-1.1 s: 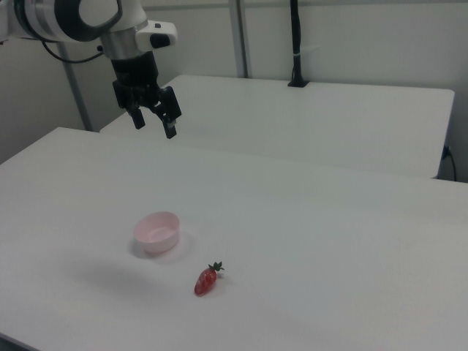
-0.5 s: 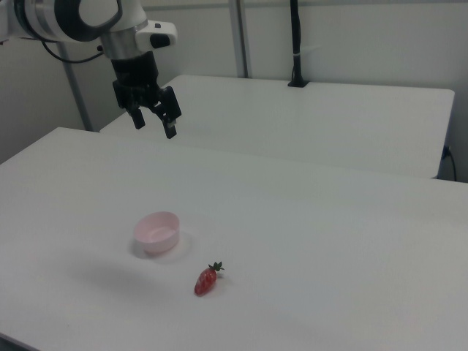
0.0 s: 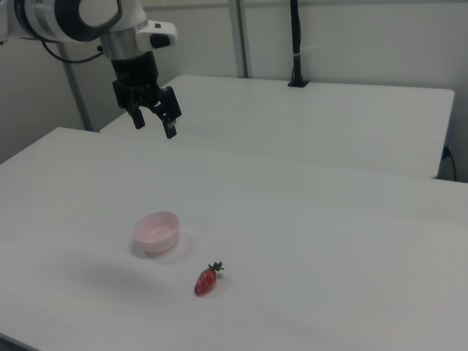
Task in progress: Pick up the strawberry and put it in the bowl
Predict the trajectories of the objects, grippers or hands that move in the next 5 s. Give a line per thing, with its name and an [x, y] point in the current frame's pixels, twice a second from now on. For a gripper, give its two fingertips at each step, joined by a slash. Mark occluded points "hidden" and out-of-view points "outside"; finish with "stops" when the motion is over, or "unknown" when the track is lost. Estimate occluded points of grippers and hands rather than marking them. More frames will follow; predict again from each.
red strawberry: [207, 280] [207, 280] [207, 280] [207, 280] [207, 280] [207, 280] [204, 273] [200, 266] [186, 249] [160, 223] [156, 222]
gripper: [172, 137]/[143, 128] [172, 137]/[143, 128] [172, 137]/[143, 128] [182, 173]/[148, 170] [218, 245]/[184, 239] [221, 280]/[188, 273] [221, 286]/[195, 278] [215, 279]/[202, 275] [193, 230]/[180, 225] [165, 219]/[153, 214] [172, 222]/[154, 212]

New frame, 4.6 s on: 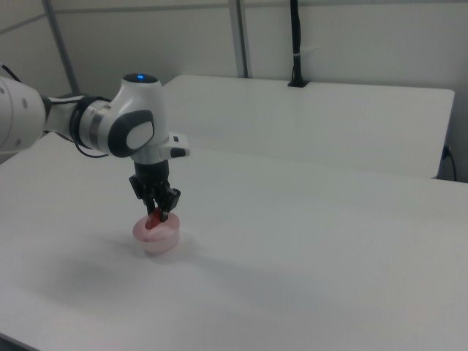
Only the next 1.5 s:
red strawberry: [155, 217] [157, 223] [158, 228] [159, 233]
gripper: [165, 221]/[154, 215] [174, 218]/[153, 207] [165, 173]/[139, 161] [158, 134]/[133, 123]

